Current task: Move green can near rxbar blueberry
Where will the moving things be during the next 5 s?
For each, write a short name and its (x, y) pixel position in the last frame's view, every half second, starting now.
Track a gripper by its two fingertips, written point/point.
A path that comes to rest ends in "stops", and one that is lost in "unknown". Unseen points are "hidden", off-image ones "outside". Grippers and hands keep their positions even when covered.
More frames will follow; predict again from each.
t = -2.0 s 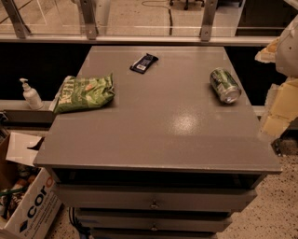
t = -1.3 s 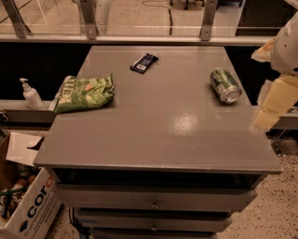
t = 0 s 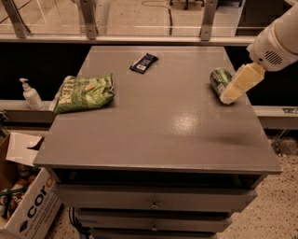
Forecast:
green can: (225, 85) (225, 85) (225, 85) (225, 85) (226, 85) (226, 84) (227, 84) (211, 83) (189, 82) (168, 74) (161, 70)
robot gripper: (224, 100)/(248, 49) (209, 98)/(232, 54) (203, 97)/(226, 57) (202, 97)/(224, 59) (207, 95)/(226, 64) (214, 93)/(228, 71) (222, 91)/(230, 78) (207, 91)/(216, 78) (185, 91)/(194, 77) (165, 84)/(174, 69) (159, 81)/(166, 66)

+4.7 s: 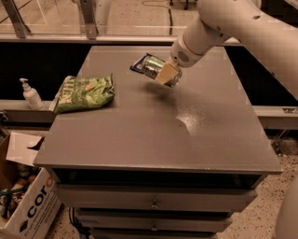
green can: (162, 71) (161, 70) (161, 68) (162, 67) (164, 67) (164, 66) (165, 66) (165, 66) (166, 65) (168, 63) (169, 63)
robot gripper: (159, 82)/(167, 67) (159, 80)/(166, 66) (158, 79)/(165, 64) (160, 78)/(166, 63) (162, 77)/(168, 63) (163, 77)/(168, 62) (163, 77)/(169, 62) (163, 76)/(169, 62) (162, 78)/(171, 58) (160, 81)/(173, 52) (160, 80)/(176, 48)

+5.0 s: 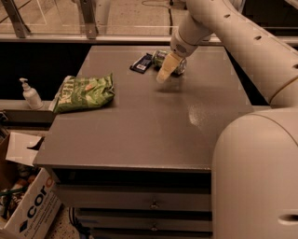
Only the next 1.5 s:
robot gripper: (160, 80)/(176, 48) (165, 78)/(183, 47) (173, 75)/(193, 43) (179, 72)/(201, 40)

